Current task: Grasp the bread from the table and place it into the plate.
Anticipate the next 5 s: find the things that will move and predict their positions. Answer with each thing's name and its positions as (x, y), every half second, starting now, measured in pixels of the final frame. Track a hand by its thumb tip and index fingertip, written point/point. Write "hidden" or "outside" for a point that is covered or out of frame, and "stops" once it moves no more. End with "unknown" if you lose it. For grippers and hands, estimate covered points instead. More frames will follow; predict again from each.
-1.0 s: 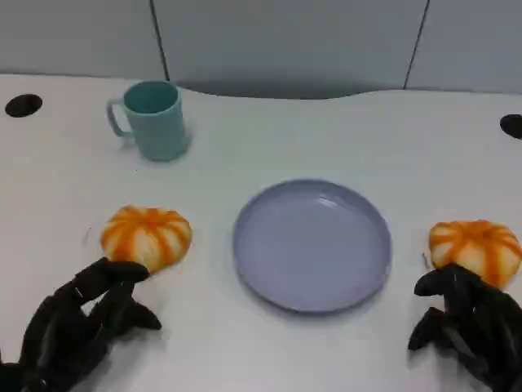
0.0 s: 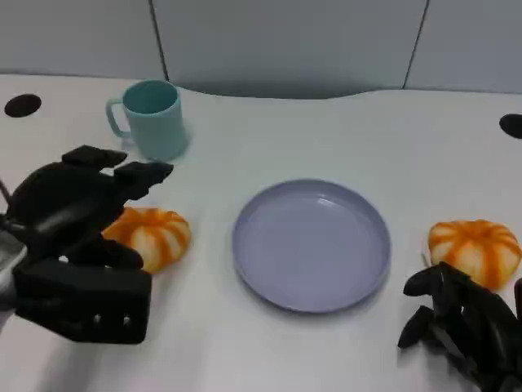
orange striped bread bun: (146, 239) (146, 239) (150, 238) (156, 237) (163, 197) (272, 163) (310, 212) (321, 224) (323, 234) (325, 247) (325, 247)
left robot hand: (140, 262)/(170, 169) (140, 262)/(169, 193) (147, 261)/(170, 208) (158, 260)/(172, 218) (185, 217)/(166, 171) (286, 189)/(277, 132) (305, 239)/(320, 194) (306, 252)/(342, 197) (265, 210)/(294, 163) (214, 156)/(228, 124) (181, 257)/(146, 207)

